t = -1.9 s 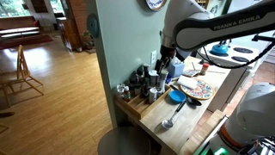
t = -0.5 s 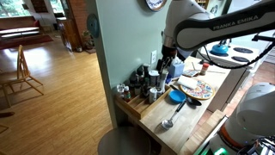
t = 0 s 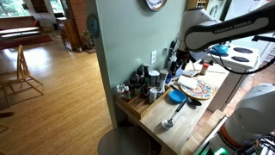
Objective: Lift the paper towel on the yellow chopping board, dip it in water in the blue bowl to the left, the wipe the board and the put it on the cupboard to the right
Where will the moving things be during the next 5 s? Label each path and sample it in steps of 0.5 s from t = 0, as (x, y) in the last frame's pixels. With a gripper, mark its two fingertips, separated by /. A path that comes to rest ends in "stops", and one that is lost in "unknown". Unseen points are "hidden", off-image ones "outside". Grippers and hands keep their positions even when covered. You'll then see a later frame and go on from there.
gripper: (182, 70)/(174, 75) (194, 73)/(185, 76) (195, 78)/(185, 80) (195, 79)/(185, 80) (195, 79)/(184, 80) (194, 81)/(184, 80) (193, 83)/(183, 80) (193, 83)/(183, 80) (190, 83)/(184, 81) stops

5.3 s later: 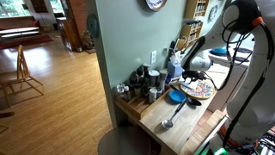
white paper towel: (188, 83) (188, 82) (188, 82) (187, 81) (187, 80) (186, 81) (184, 83) (182, 87) (181, 91) (183, 94) (184, 94)
gripper: (189, 83)/(185, 82) (188, 84)/(185, 82) (186, 83)/(186, 83) (187, 82)/(187, 82) (187, 81)/(187, 80) (186, 83)/(186, 83) (185, 83)/(185, 83) (183, 88)/(183, 88) (181, 92)/(181, 92) (183, 94)/(182, 94) (184, 96)/(184, 96)

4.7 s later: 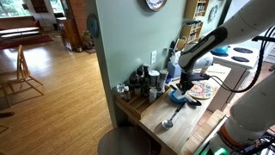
white paper towel: (183, 95) (184, 94) (185, 92) (186, 90) (197, 87) (202, 86) (203, 88) (200, 88) (196, 89) (192, 89) (190, 86)
gripper: (183, 95)/(183, 95) (185, 96)/(184, 96) (185, 94)/(185, 94) (187, 91)/(187, 91) (195, 87)/(194, 87) (207, 84)/(206, 84) (206, 86)/(206, 87) (200, 88)/(200, 88) (195, 91)/(195, 91) (191, 89)/(191, 89) (188, 86)/(187, 86)

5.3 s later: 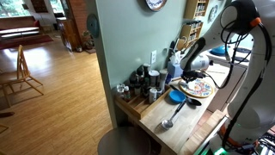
white paper towel: (190, 84) (195, 84) (198, 85) (196, 88) (191, 88) (187, 86) (194, 85) (197, 85) (196, 85) (190, 85) (189, 85)
round yellow patterned chopping board: (196, 87) (199, 87) (201, 87) (200, 88) (198, 88) (196, 88) (201, 88) (204, 89) (204, 88) (199, 87) (197, 87)
gripper: (187, 84)/(187, 84) (193, 83)/(193, 83) (197, 85)/(197, 85) (197, 89)/(197, 89) (191, 91)/(191, 91) (185, 86)/(185, 85) (192, 84)/(192, 84) (197, 84)/(197, 84) (194, 84)/(194, 84) (187, 84)/(187, 84) (183, 84)/(183, 84)

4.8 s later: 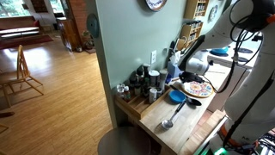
white paper towel: (186, 84) (195, 85) (199, 85) (197, 90) (201, 90) (200, 89) (194, 88) (193, 88) (200, 89) (201, 87) (194, 86)
gripper: (182, 84)/(182, 84) (193, 84)/(192, 84) (199, 86)/(199, 86) (197, 91)/(196, 91) (201, 91)/(200, 91) (200, 87)/(199, 87) (191, 86)/(191, 86) (192, 89)/(191, 89) (202, 91)/(202, 91) (201, 87)/(201, 87) (192, 86)/(192, 85)

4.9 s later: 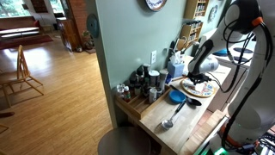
white paper towel: (196, 85) (190, 87) (195, 84) (198, 81) (200, 79) (203, 79) (206, 79) (208, 80) stops
gripper: (195, 86)/(194, 86) (189, 87)/(188, 87) (196, 86)/(196, 86) (198, 77)/(198, 77) (199, 77)/(199, 77) (210, 76)/(209, 76) (211, 76)/(210, 76) (210, 77)/(210, 77) (213, 78)/(209, 77) (221, 78)/(212, 75) (225, 75)/(213, 74)

